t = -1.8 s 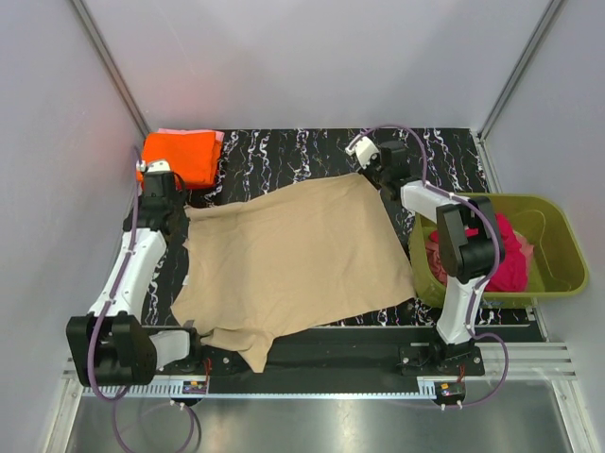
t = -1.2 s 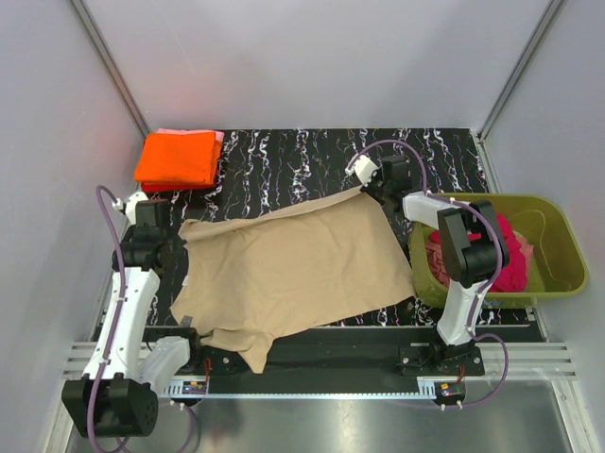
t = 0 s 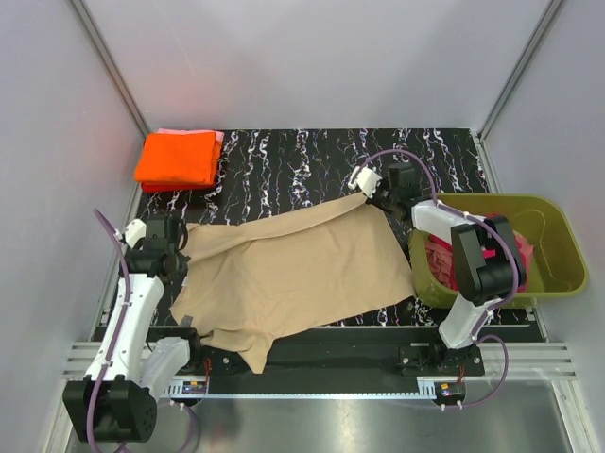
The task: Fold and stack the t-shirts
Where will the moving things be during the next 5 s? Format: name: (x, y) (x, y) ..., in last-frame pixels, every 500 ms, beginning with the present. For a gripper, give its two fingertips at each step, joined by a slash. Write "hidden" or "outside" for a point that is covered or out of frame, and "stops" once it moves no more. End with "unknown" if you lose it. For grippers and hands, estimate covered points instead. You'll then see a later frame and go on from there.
robot's left gripper: (176, 270)/(176, 270) (185, 283)/(185, 283) (189, 294)/(192, 290) (186, 262)/(196, 251) (168, 222)/(180, 212) (171, 247)/(176, 238) (180, 253)/(184, 245) (184, 244)/(185, 242) (177, 236)/(177, 236) (170, 241)/(170, 241) (160, 238)/(160, 238)
robot's right gripper: (379, 196)/(379, 196) (381, 204)/(381, 204) (381, 211)/(382, 207) (377, 201)/(381, 193) (331, 170)/(334, 169) (318, 215)/(321, 215) (319, 215)/(321, 215) (320, 218)/(323, 218) (326, 215)/(326, 215) (332, 210)/(333, 210) (334, 208)/(334, 208)

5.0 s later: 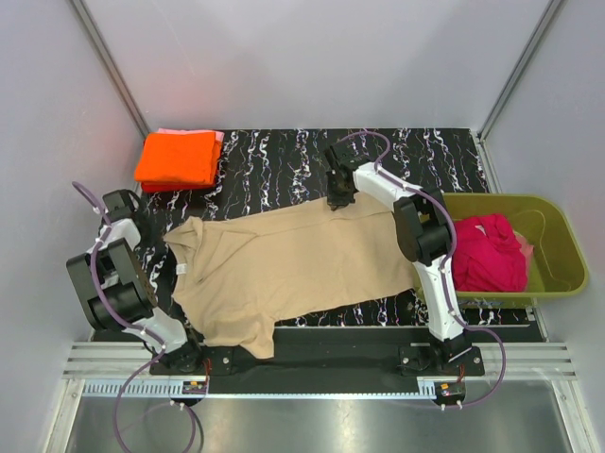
robot's left gripper: (160, 239)/(160, 239) (164, 217)/(174, 210) (202, 224)/(213, 219) (197, 235)/(211, 230) (201, 216)/(214, 212) (199, 217)/(209, 217) (190, 212)/(199, 212) (194, 214)/(200, 213) (198, 210)/(198, 210) (200, 214)/(203, 212) (222, 209)/(232, 208)
robot's right gripper: (334, 208)/(334, 208) (332, 208)/(337, 208) (308, 205)/(315, 204) (338, 202)/(343, 202) (330, 204)/(336, 204) (328, 199)/(334, 199) (330, 201)/(335, 201) (331, 200)/(336, 200) (338, 198)/(340, 197) stops

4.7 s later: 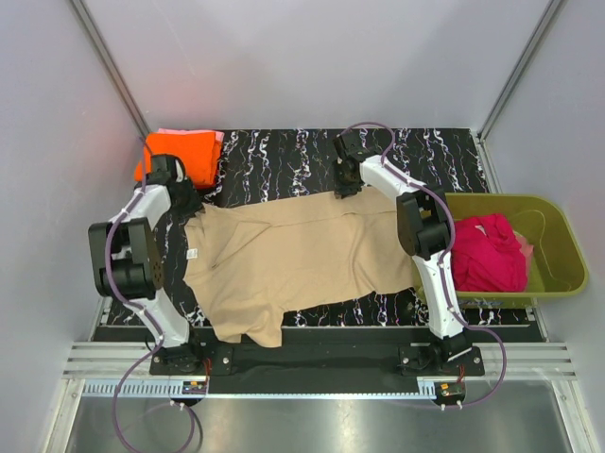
robot's left gripper: (197, 215)/(205, 211) (226, 226)/(237, 225) (232, 223)/(244, 223) (240, 224)/(250, 224) (245, 227)/(254, 227) (246, 231)/(258, 233) (232, 219)/(242, 220) (238, 224)/(247, 224) (244, 224)/(244, 224) (247, 222)/(247, 222) (263, 240)/(270, 240)

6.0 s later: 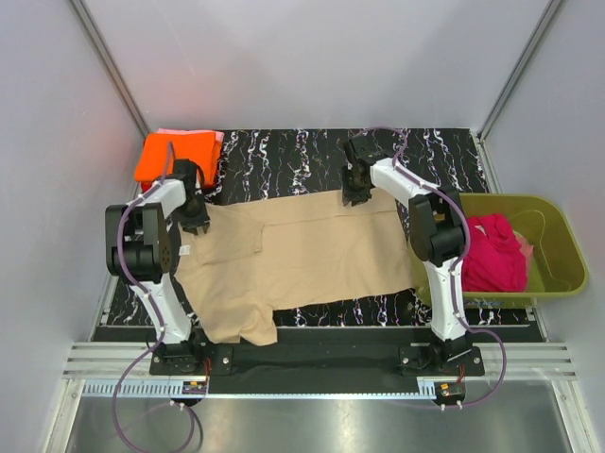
tan t-shirt: (288, 257) (280, 253) (272, 249) stops
robot's left gripper: (197, 233)/(205, 232) (184, 223)/(191, 220) (162, 217)/(173, 209) (172, 289)/(181, 274) (177, 299)/(183, 286) (180, 290)/(180, 290) (179, 285)/(179, 285) (180, 276)/(180, 276) (185, 272)/(185, 272) stops
robot's right gripper: (345, 204)/(352, 204) (347, 202)/(354, 202) (351, 193)/(359, 193) (350, 192)/(358, 192) (346, 190)/(355, 191) (343, 194)/(352, 195) (351, 207)/(361, 210) (351, 236)/(359, 242) (361, 259)/(367, 268) (347, 251)/(358, 254) (344, 281)/(352, 273)

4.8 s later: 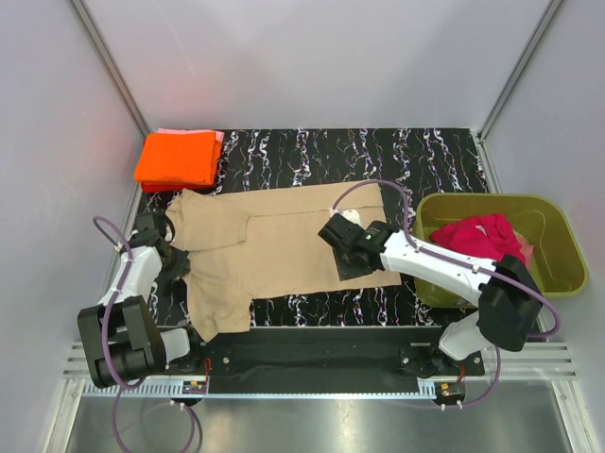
robot's left gripper: (188, 271)/(188, 271) (174, 275)/(174, 275) (157, 282)/(157, 282) (157, 281)/(157, 281) (161, 282)/(166, 272) (170, 299)/(177, 286) (180, 302)/(185, 292) (183, 297)/(184, 296) (180, 295)/(180, 295) (166, 291)/(166, 291) (160, 268)/(160, 268)
robot's right gripper: (344, 276)/(355, 273) (356, 285)/(361, 275) (377, 288)/(381, 278) (386, 283)/(388, 274) (386, 277)/(386, 277) (380, 268)/(380, 268) (379, 264)/(379, 264) (378, 263)/(378, 263) (381, 268)/(381, 268) (380, 285)/(380, 285) (380, 279)/(380, 279)

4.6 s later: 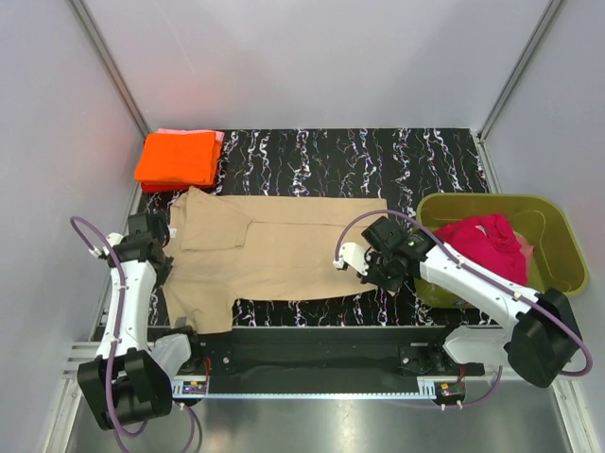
tan t-shirt: (268, 252) (268, 245) (271, 237) (273, 234) (275, 231) stops
robot's left gripper: (162, 280)/(162, 280) (164, 265)/(164, 265) (170, 235)/(170, 235) (176, 227)/(176, 227) (177, 220)/(177, 220) (177, 216)/(177, 216) (180, 213)/(180, 213) (180, 212)/(180, 212) (181, 211)/(182, 210) (172, 207)/(178, 201) (198, 239)/(204, 233)
robot's right gripper: (381, 286)/(381, 286) (378, 273)/(378, 273) (378, 257)/(378, 257) (380, 249)/(380, 249) (380, 242)/(380, 242) (380, 240)/(380, 240) (380, 236)/(380, 236) (380, 235)/(382, 222) (379, 231)/(381, 223) (376, 207)/(379, 202) (343, 224)/(343, 224)

